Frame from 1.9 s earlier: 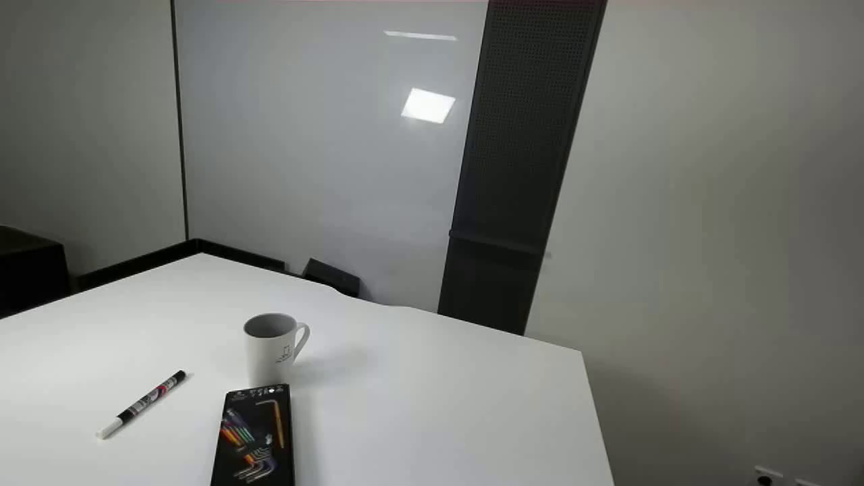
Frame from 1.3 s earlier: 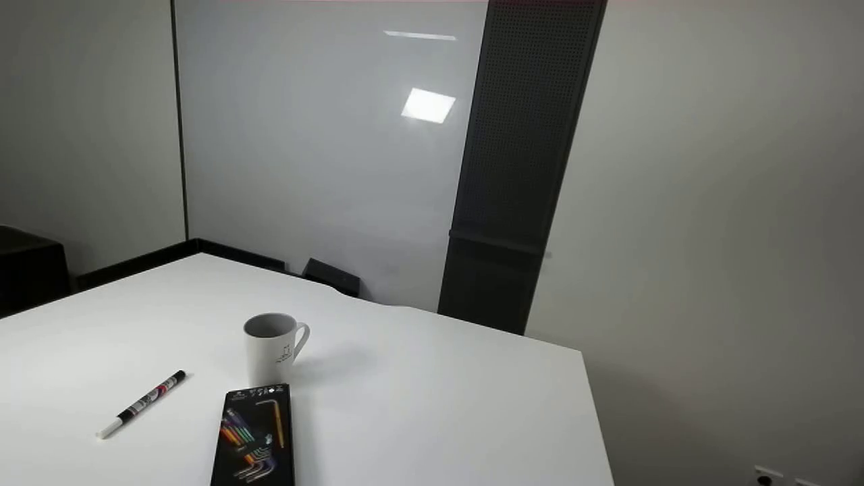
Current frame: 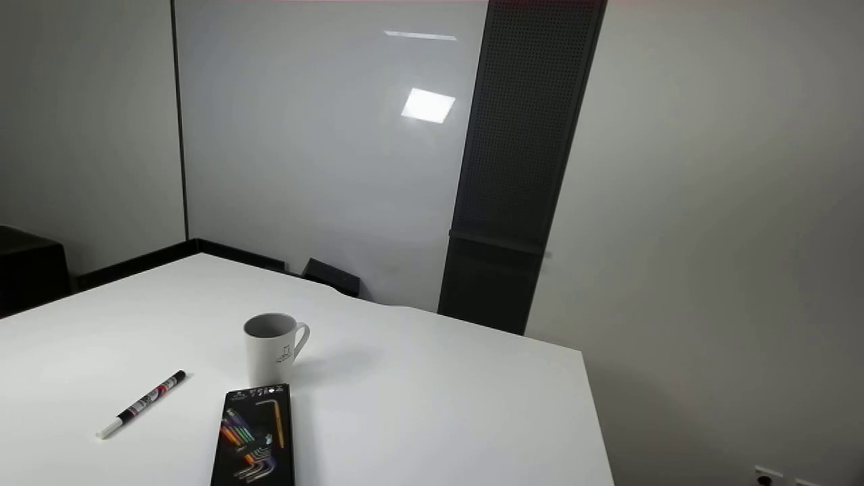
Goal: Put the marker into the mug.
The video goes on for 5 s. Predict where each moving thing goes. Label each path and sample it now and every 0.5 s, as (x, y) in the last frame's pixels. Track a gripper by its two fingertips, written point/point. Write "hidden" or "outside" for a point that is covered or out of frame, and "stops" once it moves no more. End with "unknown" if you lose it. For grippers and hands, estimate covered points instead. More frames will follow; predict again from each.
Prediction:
gripper: outside (74, 259)/outside (138, 292)/(54, 285) (155, 308)/(88, 302) (141, 324)/(81, 316) (146, 322)/(85, 316) (156, 332)/(96, 327) (173, 350)/(116, 344) (180, 366)/(129, 357) (158, 381)/(112, 372) (143, 404)/(96, 394)

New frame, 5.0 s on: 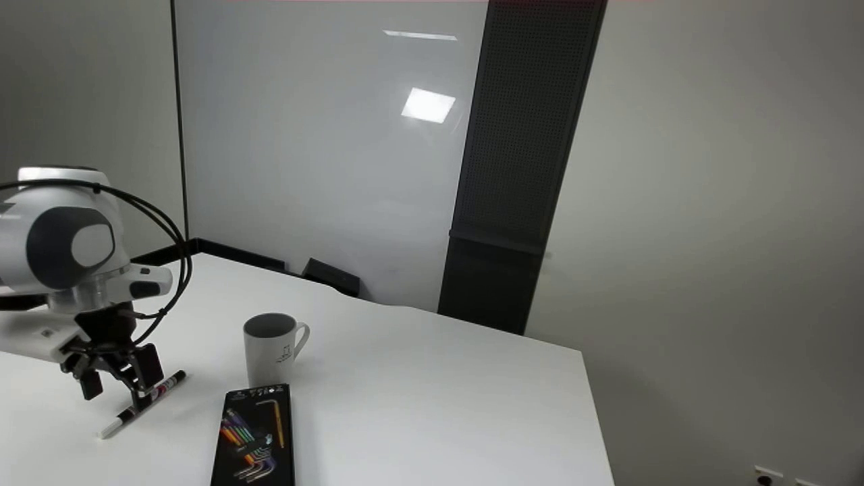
black and white marker: (142, 404) (142, 404) (146, 404) (152, 405) (173, 392) (185, 335) (197, 279) (210, 237) (223, 249) (234, 273) (236, 279)
gripper: (143, 404)/(96, 394) (147, 415)/(102, 402) (144, 423)/(111, 411) (136, 420)/(123, 414) (158, 408)/(147, 402) (165, 348)/(156, 342) (176, 283)/(172, 274) (187, 240)/(187, 228) (198, 248)/(203, 234) (208, 274)/(215, 261) (210, 280)/(218, 266)

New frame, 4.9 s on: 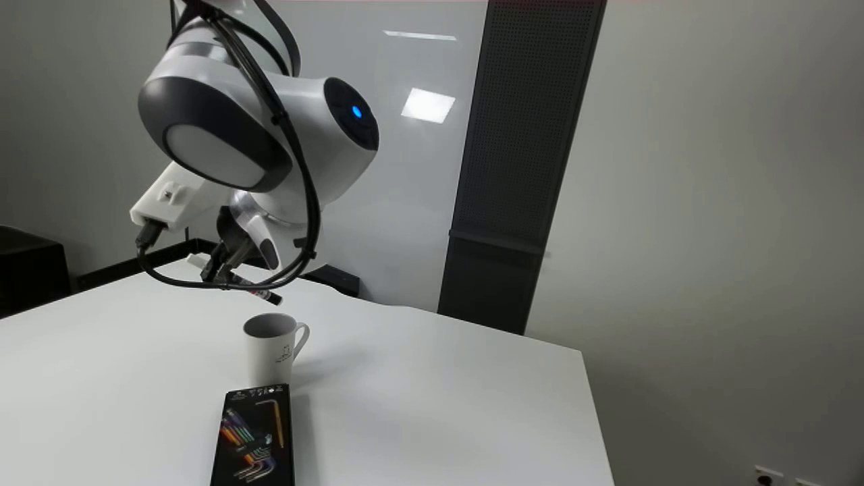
black and white marker: (235, 279) (242, 274) (244, 274) (244, 273) (244, 273) (244, 273) (244, 273) (244, 277) (251, 280) (259, 294) (258, 305)
gripper: (209, 280)/(217, 266) (218, 275)/(226, 261) (219, 273)/(227, 259) (218, 272)/(227, 258) (218, 271)/(227, 257) (219, 271)/(227, 257) (218, 271)/(226, 257) (217, 276)/(225, 262) (227, 279)/(235, 266) (234, 293)/(243, 280) (233, 305)/(242, 292)

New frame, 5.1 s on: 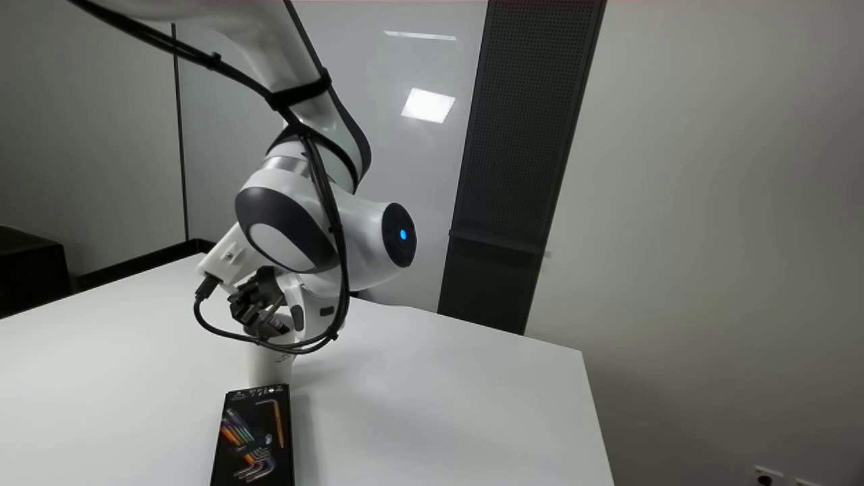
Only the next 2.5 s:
black and white marker: (258, 306) (261, 319) (266, 346) stops
gripper: (233, 306)/(242, 293) (236, 313)/(246, 301) (236, 318)/(259, 289) (233, 316)/(249, 272) (236, 293)/(224, 252) (266, 271)/(228, 243)

